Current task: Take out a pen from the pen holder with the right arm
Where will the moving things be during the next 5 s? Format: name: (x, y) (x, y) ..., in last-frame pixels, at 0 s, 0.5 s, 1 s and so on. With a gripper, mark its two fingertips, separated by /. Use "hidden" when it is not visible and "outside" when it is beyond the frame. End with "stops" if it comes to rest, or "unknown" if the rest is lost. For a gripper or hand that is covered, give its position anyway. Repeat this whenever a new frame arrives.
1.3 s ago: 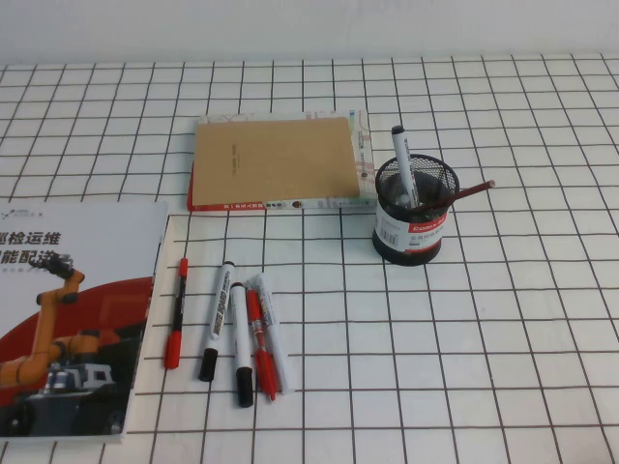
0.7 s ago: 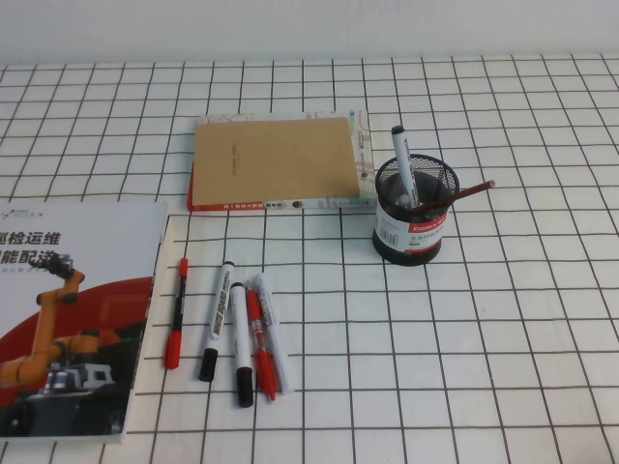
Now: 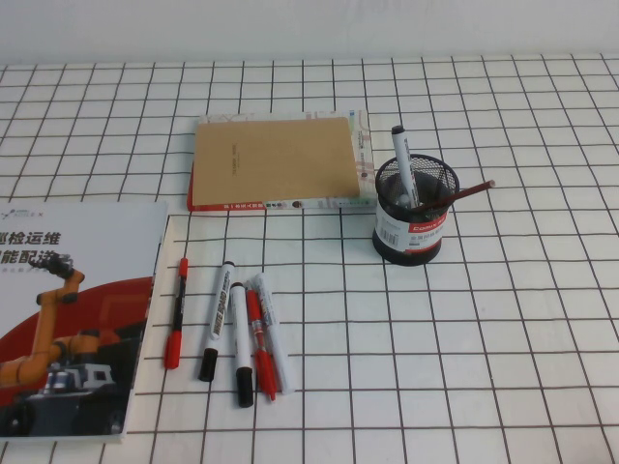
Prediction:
red pencil with eraser: (446, 200) (446, 200) (446, 200) (446, 200) (446, 200) (446, 200) (446, 200) (446, 200) (450, 191) (460, 167) (470, 144)
white marker with black end: (407, 178) (407, 178) (407, 178) (407, 178) (407, 178) (407, 178) (407, 178) (407, 178) (410, 178) (417, 177) (424, 176)
black robot gripper: outside outside outside outside (560, 257)/(581, 196) (503, 238)/(539, 208) (456, 216)/(502, 212) (450, 182)/(490, 181) (452, 151)/(485, 153) (468, 126)/(492, 126) (485, 101)/(499, 99)

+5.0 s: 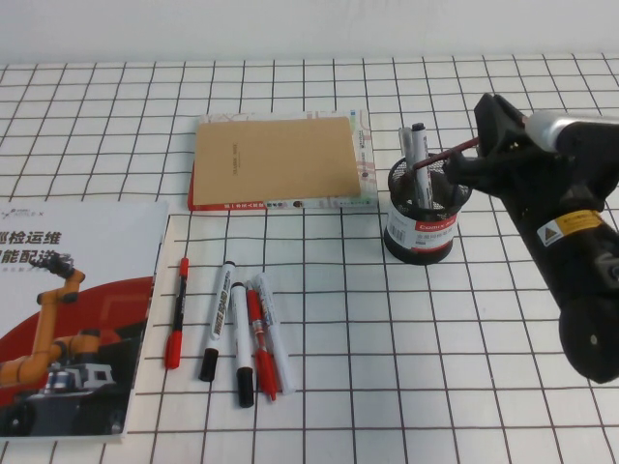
red pencil with eraser: (470, 144) (446, 213) (422, 281) (391, 335) (331, 327) (300, 319) (311, 310) (322, 302) (329, 297) stops
black robot gripper: (485, 101)/(499, 99) (449, 155)/(467, 154) (413, 210)/(434, 209) (372, 254)/(395, 253) (308, 260)/(328, 253) (263, 251)/(285, 244) (248, 221)/(276, 223) (233, 192)/(267, 201) (301, 206)/(328, 231) (474, 308)/(501, 360) (545, 344)/(572, 413)

